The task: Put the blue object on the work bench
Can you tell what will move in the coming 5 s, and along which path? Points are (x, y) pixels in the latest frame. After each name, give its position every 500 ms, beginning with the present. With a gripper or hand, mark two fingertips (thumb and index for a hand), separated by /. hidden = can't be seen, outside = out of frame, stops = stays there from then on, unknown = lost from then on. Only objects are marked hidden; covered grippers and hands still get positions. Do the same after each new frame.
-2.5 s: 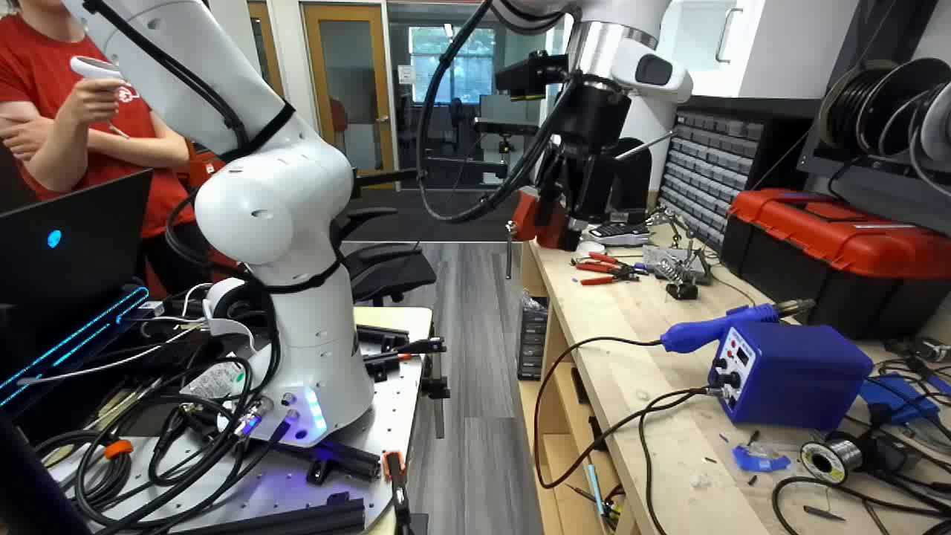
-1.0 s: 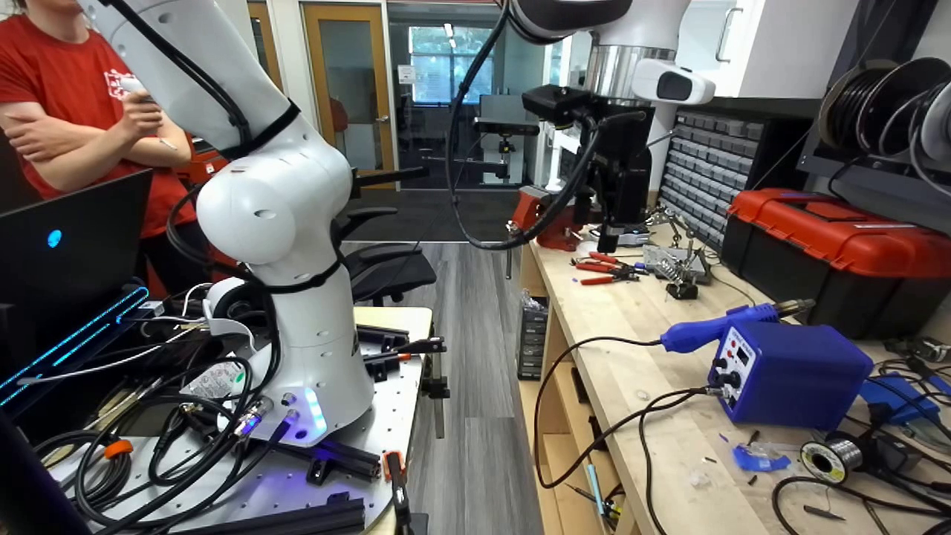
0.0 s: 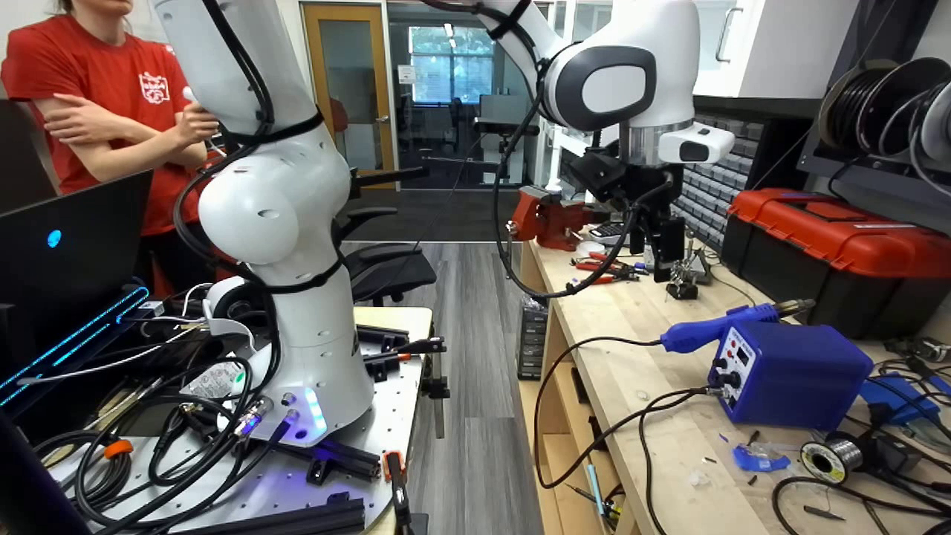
hand on the left: (55, 95)/(43, 116) (36, 101)/(26, 122) (17, 108)/(10, 128) (29, 109)/(22, 129) (46, 111)/(37, 130) (60, 113)/(50, 132) (70, 112)/(59, 134) (70, 113)/(60, 134) (62, 110)/(52, 132) stops
hand on the right: (193, 104)/(217, 117) (165, 95)/(189, 103) (136, 86)/(161, 90) (152, 88)/(178, 90) (174, 93)/(199, 95) (191, 103)/(213, 108) (199, 112)/(220, 120) (198, 117)/(220, 125) (197, 118)/(219, 125) (202, 131)/(223, 140) (203, 138)/(224, 146)
gripper: (662, 280)/(638, 254) (667, 281)/(643, 256) (668, 283)/(645, 258) (684, 289)/(662, 264) (701, 289)/(679, 265) (713, 298)/(692, 273) (722, 310)/(701, 284) (728, 322)/(708, 294) (726, 327)/(708, 299) (722, 326)/(706, 298) (712, 337)/(699, 308)

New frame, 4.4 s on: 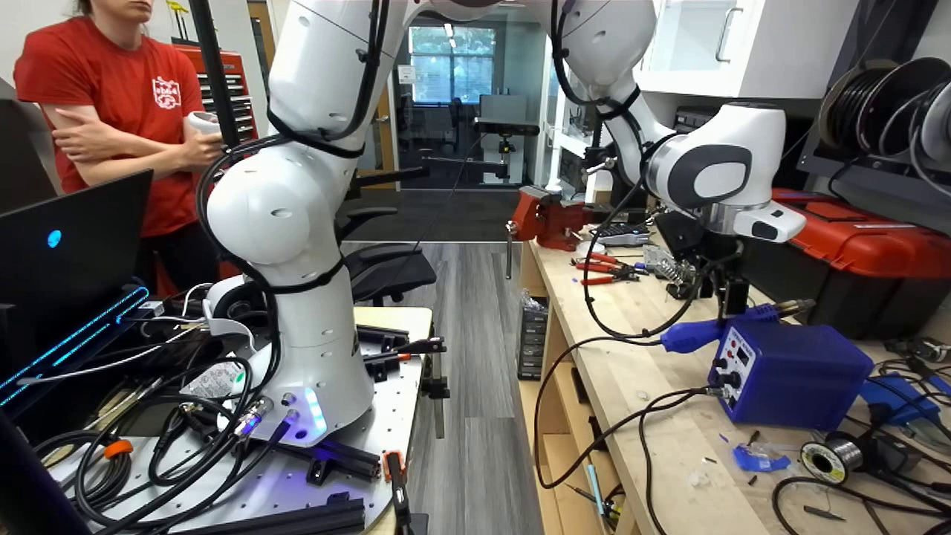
blue hot air gun: (724, 325) (724, 325) (725, 325) (726, 323) (733, 309) (746, 288) (734, 268) (688, 275) (658, 294) (646, 314) (636, 318)
hand on the right: (202, 129)/(223, 138) (204, 139)/(224, 147) (201, 131)/(222, 138) (192, 123)/(215, 126) (178, 109)/(203, 110) (161, 90)/(187, 91) (168, 83)/(193, 84) (184, 99)/(208, 102) (194, 114)/(217, 119) stops
gripper: (723, 326)/(707, 299) (715, 333)/(701, 304) (711, 349)/(699, 321) (708, 344)/(702, 330) (710, 340)/(704, 327) (729, 309)/(722, 296) (722, 283)/(714, 271) (670, 283)/(662, 272) (651, 306)/(643, 295) (636, 327)/(628, 315) (639, 330)/(623, 307)

